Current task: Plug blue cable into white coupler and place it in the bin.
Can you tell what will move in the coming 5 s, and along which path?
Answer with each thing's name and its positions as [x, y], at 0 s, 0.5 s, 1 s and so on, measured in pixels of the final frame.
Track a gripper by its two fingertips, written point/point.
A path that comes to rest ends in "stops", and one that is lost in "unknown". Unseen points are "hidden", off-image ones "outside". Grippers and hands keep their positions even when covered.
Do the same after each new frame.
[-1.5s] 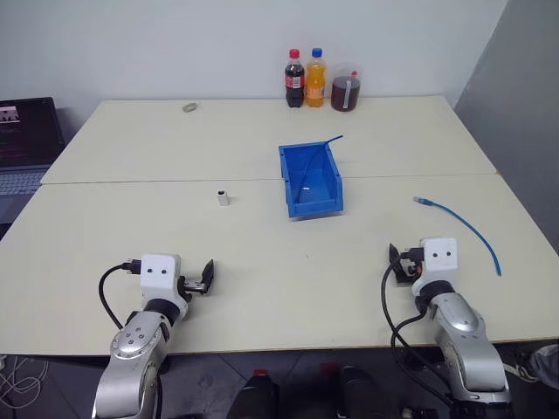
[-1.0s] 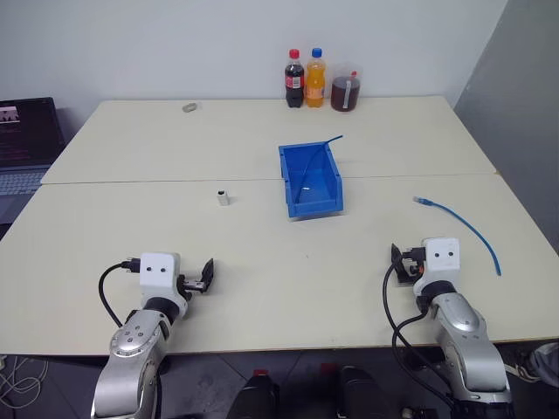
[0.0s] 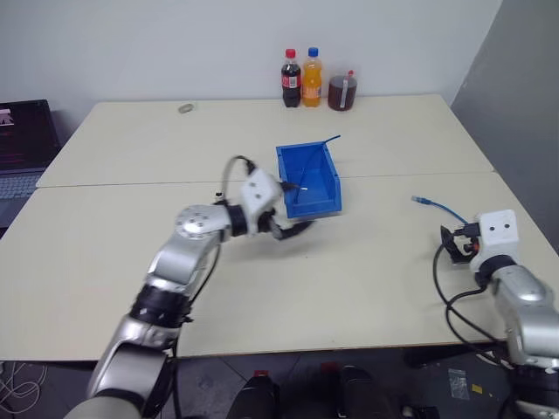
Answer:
blue ethernet cable: [466, 223] [461, 222] [456, 220] [436, 222] [347, 239] [303, 248] [302, 249] [302, 249] [300, 250] [299, 251] [336, 187]
left gripper: [300, 186]/[314, 221] [323, 193]/[337, 229] [347, 201]/[359, 238] [347, 207]/[359, 243] [276, 215]/[295, 248] [234, 252]/[256, 282] [225, 230]/[245, 260] [245, 231]/[254, 263] [246, 240]/[250, 263] [242, 253]/[243, 258] [286, 217]/[287, 221]
right gripper: [441, 225]/[487, 221] [447, 227]/[475, 222] [454, 229]/[463, 223] [439, 232]/[436, 227] [347, 243]/[347, 239] [302, 252]/[303, 246] [318, 261]/[326, 237] [334, 259]/[348, 230] [342, 258]/[358, 231] [346, 254]/[363, 228] [320, 230]/[335, 209]

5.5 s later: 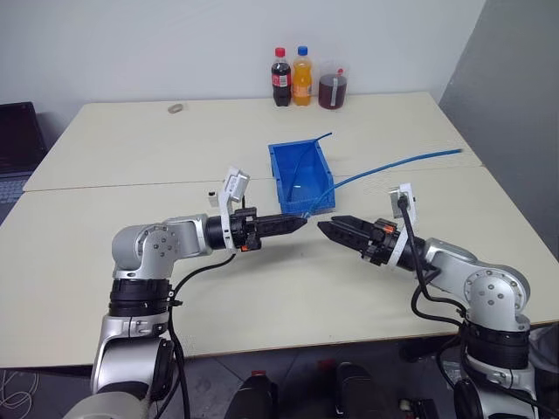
blue ethernet cable: [378, 169] [385, 171] [388, 173] [392, 168] [400, 160] [404, 159] [404, 157] [406, 156] [407, 155] [386, 172] [349, 202]
white coupler: [213, 199] [213, 199] [213, 199] [213, 199] [213, 199] [215, 198] [216, 198] hidden [219, 197] [260, 221] [299, 259]
left gripper: [306, 219]/[307, 222] [307, 222]/[309, 225] [309, 225]/[311, 228] [300, 221]/[305, 226] [273, 207]/[286, 220] [202, 206]/[237, 209] [198, 200]/[237, 201] [206, 199]/[232, 199] [213, 199]/[226, 200] [257, 219]/[267, 227] [300, 255]/[307, 269]
right gripper: [317, 224]/[330, 218] [309, 222]/[316, 218] [308, 220]/[311, 217] [311, 215]/[314, 212] [317, 207]/[320, 204] [321, 207]/[324, 204] [322, 205]/[325, 202] [324, 204]/[327, 201] [325, 203]/[328, 201] [317, 216]/[320, 212] [303, 239]/[306, 232]

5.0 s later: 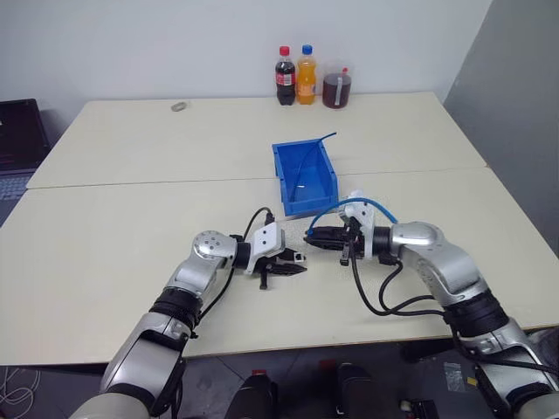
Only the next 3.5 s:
blue ethernet cable: [349, 202] [344, 212] [338, 223] [340, 232] [336, 235] [333, 205] [350, 94] [330, 173]
white coupler: [299, 259] [298, 260] [297, 260] [297, 260] [297, 260] [298, 254] [294, 163] [312, 196]
left gripper: [300, 255]/[307, 269] [300, 255]/[307, 269] [299, 256]/[307, 270] [299, 256]/[307, 270] [298, 253]/[305, 269] [293, 235]/[300, 262] [258, 191]/[282, 221] [242, 182]/[272, 207]
right gripper: [303, 239]/[306, 232] [299, 245]/[301, 238] [294, 252]/[297, 244] [293, 256]/[295, 248] [293, 256]/[295, 248] [298, 244]/[300, 237] [300, 151]/[302, 146] [307, 157]/[308, 152]

